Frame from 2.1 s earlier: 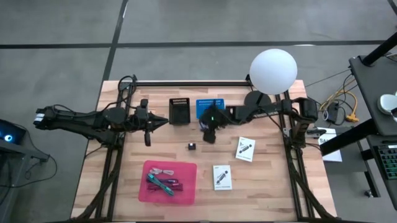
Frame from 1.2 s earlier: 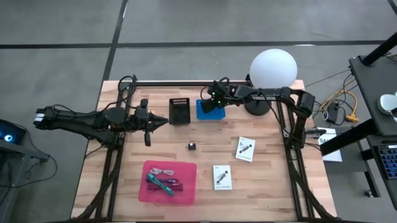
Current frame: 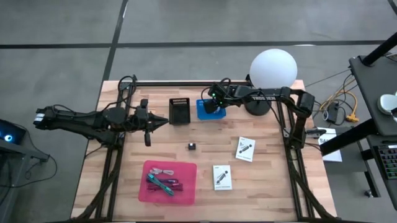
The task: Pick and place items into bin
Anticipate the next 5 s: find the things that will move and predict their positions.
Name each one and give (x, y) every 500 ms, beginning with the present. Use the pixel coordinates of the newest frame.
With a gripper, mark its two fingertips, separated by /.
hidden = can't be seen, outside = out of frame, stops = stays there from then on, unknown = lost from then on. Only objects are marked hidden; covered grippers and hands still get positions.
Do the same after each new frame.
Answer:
black charger plug: (192, 146) (192, 146) (192, 146) (192, 146) (192, 146) (193, 145) (194, 144) hidden hidden hidden (213, 111)
robot's right gripper: (212, 105)/(218, 102) (193, 117)/(197, 112) (191, 143)/(190, 135) (194, 150)/(192, 142) (193, 153)/(191, 142) (193, 151)/(192, 144) (195, 144)/(196, 140) (196, 117)/(197, 113) (204, 108)/(208, 107) stops

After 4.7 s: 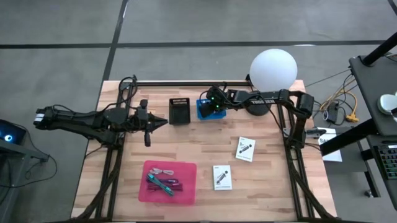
white product box: (245, 149) (245, 149) (245, 149) (245, 149) (245, 149) (245, 149) (245, 149) (245, 150) (246, 149) (238, 144) (213, 127)
robot's right gripper: (205, 108)/(209, 106) (201, 111)/(207, 108) (203, 146)/(203, 143) (236, 147)/(242, 142) (234, 140)/(242, 138) (231, 144)/(239, 144) (233, 145)/(241, 145) (233, 145)/(241, 145) (237, 147)/(239, 146) (232, 145)/(232, 145) (204, 124)/(204, 124)

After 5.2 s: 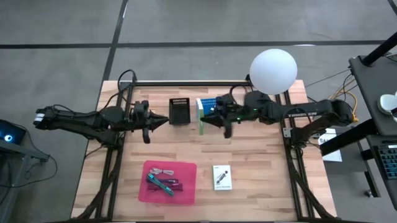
white product box: (200, 116) (202, 129) (204, 135) (205, 135) (205, 134) (205, 133) (203, 133) (197, 132) (192, 119) (188, 114) (183, 110)
robot's left gripper: (168, 118)/(168, 119) (176, 121)/(174, 126) (188, 130)/(183, 137) (197, 131)/(192, 138) (198, 131)/(194, 138) (201, 132)/(198, 138) (199, 135)/(198, 136) (191, 136)/(190, 137) (185, 121)/(185, 121) (178, 109)/(178, 110) (177, 111)/(177, 111)
robot's right gripper: (200, 118)/(200, 118) (212, 131)/(212, 131) (213, 135)/(213, 135) (214, 136)/(214, 136) (213, 134)/(213, 134) (213, 134)/(213, 134) (214, 135)/(214, 134) (217, 140)/(212, 138) (217, 148)/(212, 147) (212, 149)/(208, 148) (211, 149)/(208, 147)

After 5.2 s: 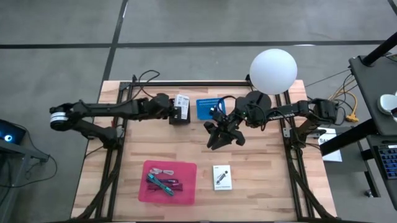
robot's left gripper: (177, 111)/(178, 111) (176, 110)/(177, 110) (177, 112)/(178, 112) (176, 111)/(178, 111) (177, 110)/(181, 109) (187, 99)/(189, 101) (191, 110)/(191, 113) (190, 120)/(189, 124) (189, 125)/(188, 128) stops
robot's right gripper: (211, 149)/(208, 147) (211, 149)/(208, 148) (210, 149)/(208, 148) (210, 149)/(208, 148) (210, 149)/(208, 148) (209, 148)/(206, 147) (207, 147)/(204, 146) (206, 162)/(205, 161) (217, 165)/(219, 165) (208, 167)/(209, 165) (222, 170)/(228, 168)

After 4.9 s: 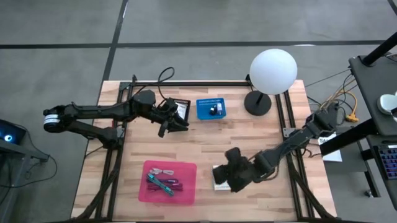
white product box: (222, 177) (222, 177) (222, 177) (222, 177) (222, 177) (221, 177) (221, 177) (220, 177) (220, 178) (218, 168) (215, 153)
robot's right gripper: (214, 170)/(220, 168) (224, 179)/(230, 179) (225, 176)/(230, 176) (227, 176)/(232, 176) (226, 175)/(234, 175) (225, 175)/(234, 176) (225, 176)/(233, 176) (224, 177)/(232, 177) (226, 178)/(229, 178) (227, 178)/(229, 178) (219, 158)/(221, 157)

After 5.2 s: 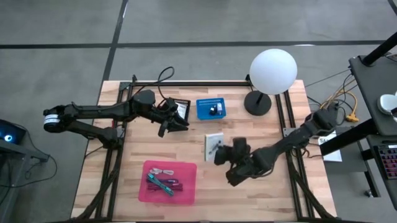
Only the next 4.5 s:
white product box: (214, 147) (214, 131) (214, 120) (214, 117) (212, 115) (209, 112) (206, 109) (187, 108) (181, 109) (179, 111)
robot's left gripper: (189, 125)/(188, 128) (191, 117)/(189, 121) (198, 114)/(196, 122) (207, 113)/(206, 121) (212, 113)/(212, 117) (211, 114)/(211, 114) (205, 107)/(205, 108) (187, 105)/(188, 105) (180, 107)/(181, 107) (178, 107)/(180, 107)
robot's right gripper: (219, 146)/(221, 146) (219, 130)/(221, 130) (219, 120)/(221, 120) (220, 117)/(222, 116) (220, 117)/(222, 116) (217, 121)/(222, 120) (217, 138)/(223, 134) stops

